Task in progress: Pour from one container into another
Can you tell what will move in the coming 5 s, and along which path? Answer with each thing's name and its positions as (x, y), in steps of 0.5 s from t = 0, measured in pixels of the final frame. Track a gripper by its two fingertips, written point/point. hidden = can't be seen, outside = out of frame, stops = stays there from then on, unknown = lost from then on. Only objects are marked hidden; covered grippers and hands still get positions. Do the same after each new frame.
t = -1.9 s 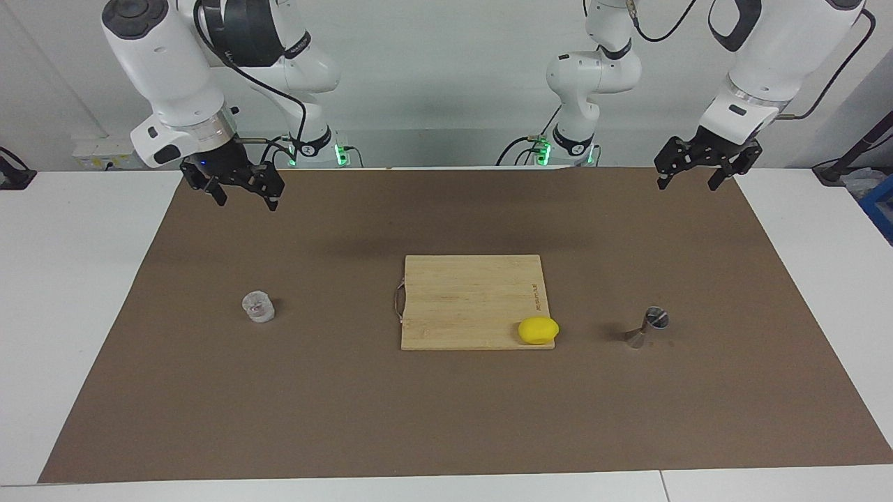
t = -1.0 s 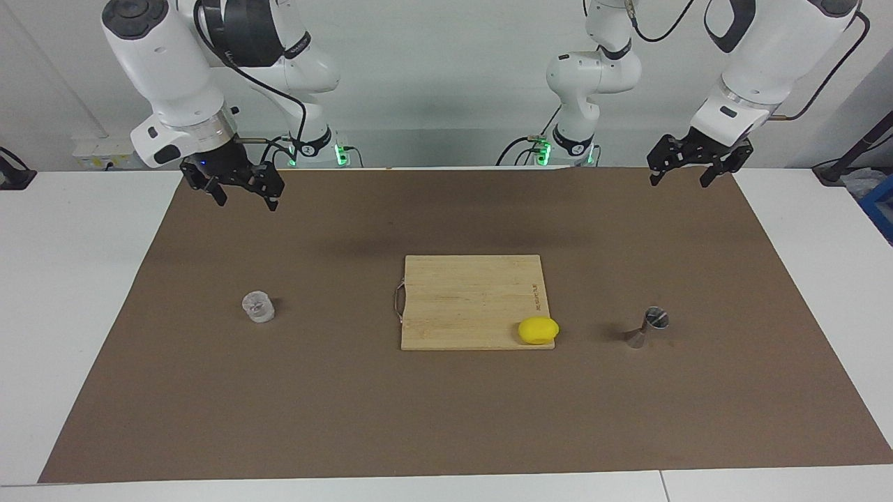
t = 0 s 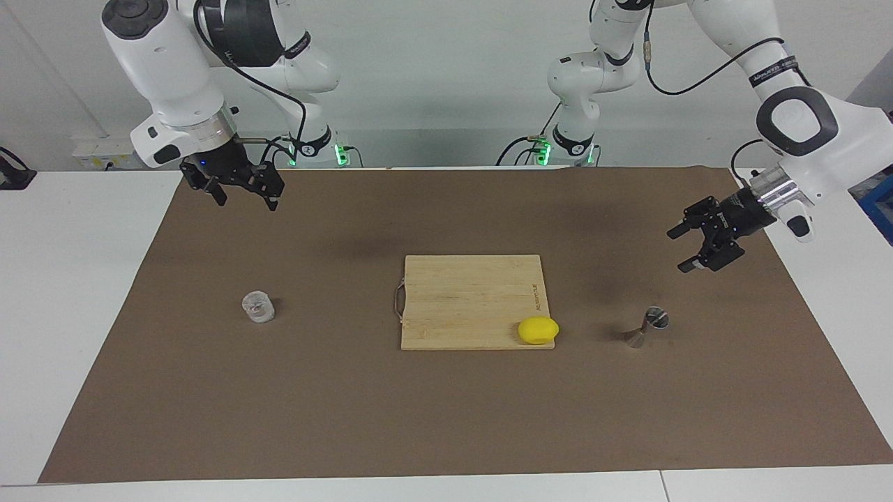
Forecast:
metal jigger: (647, 328) (647, 328) (647, 328) (647, 328) (647, 328) (647, 328) (647, 328) (636, 325) (555, 304) (493, 296) (460, 294)
robot's left gripper: (683, 266)/(673, 236) (692, 299)/(661, 267) (688, 320)/(654, 289) (681, 328)/(646, 298) (680, 334)/(643, 304) (673, 334)/(643, 310) (667, 332)/(647, 316) (649, 327)/(629, 309) (561, 307)/(547, 285) (471, 297)/(458, 278) (445, 300)/(433, 282)

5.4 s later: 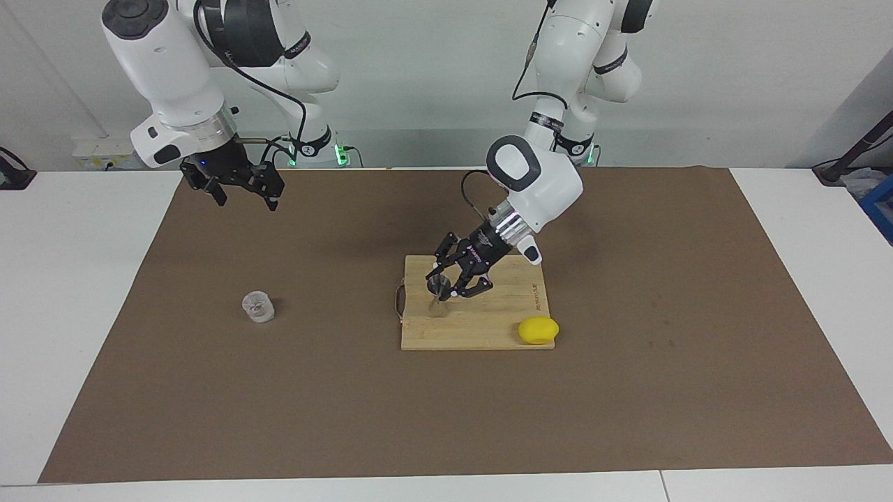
small clear cup: (258, 307) (258, 307) (258, 307) (258, 307) (258, 307) (258, 307) (258, 307) (258, 307) (260, 307) (276, 306) (329, 303)
robot's left gripper: (438, 301)/(426, 283) (434, 305)/(423, 287) (440, 309)/(421, 278) (436, 290)/(423, 254) (520, 295)/(506, 261) (592, 303)/(579, 275) (655, 281)/(656, 256) (662, 250)/(694, 238) (656, 215)/(698, 211) (659, 190)/(703, 188) (661, 187)/(706, 186)
robot's right gripper: (225, 202)/(272, 207) (219, 202)/(266, 208) (211, 215)/(247, 233) (217, 243)/(232, 275) (220, 279)/(225, 314) (230, 298)/(231, 332) (239, 303)/(239, 337) (255, 299)/(255, 332) (263, 303)/(263, 325) (273, 303)/(272, 322) (332, 301)/(330, 321)

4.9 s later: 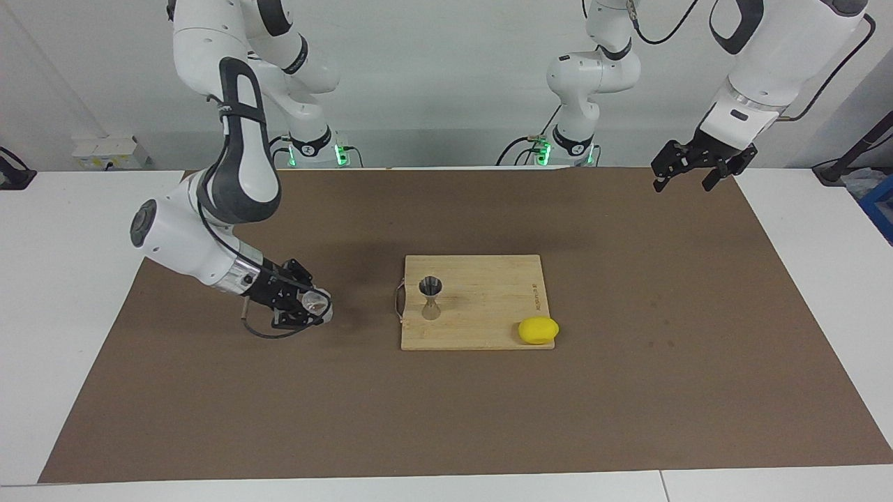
small clear cup: (317, 304) (377, 298) (406, 293) (400, 293) (400, 292) (403, 289) (404, 285) (405, 282) (409, 279) (395, 285) (351, 296)
robot's right gripper: (320, 301)/(318, 321) (374, 296)/(374, 316) (405, 289)/(408, 309) (399, 287)/(406, 306) (401, 287)/(411, 305) (398, 286)/(411, 303) (397, 283)/(412, 299) (397, 282)/(413, 297) (405, 278)/(420, 293) (393, 280)/(405, 297) (358, 291)/(362, 311)

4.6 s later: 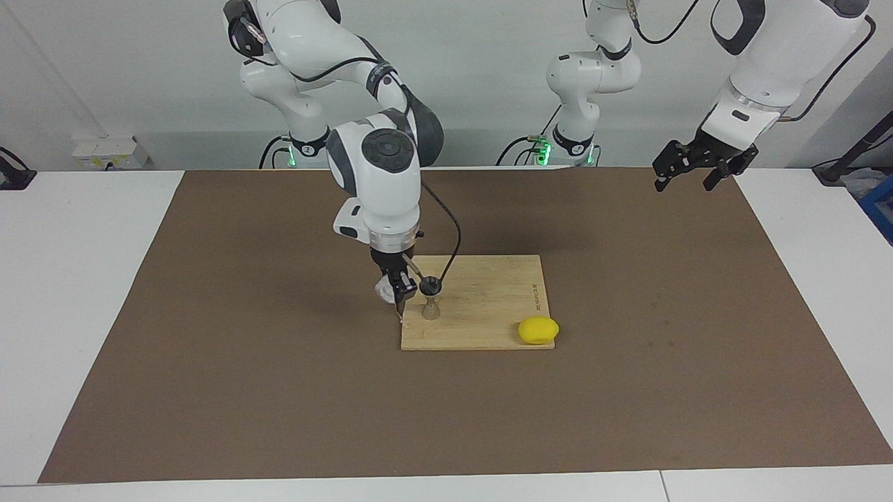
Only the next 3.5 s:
small clear cup: (389, 287) (338, 298) (296, 306) (278, 305) (266, 305) stops
robot's right gripper: (386, 283)/(395, 301) (346, 297)/(347, 318) (297, 301)/(292, 321) (271, 299)/(267, 317) (272, 289)/(265, 323) (274, 284)/(279, 314) (275, 284)/(303, 300) (239, 269)/(281, 276)

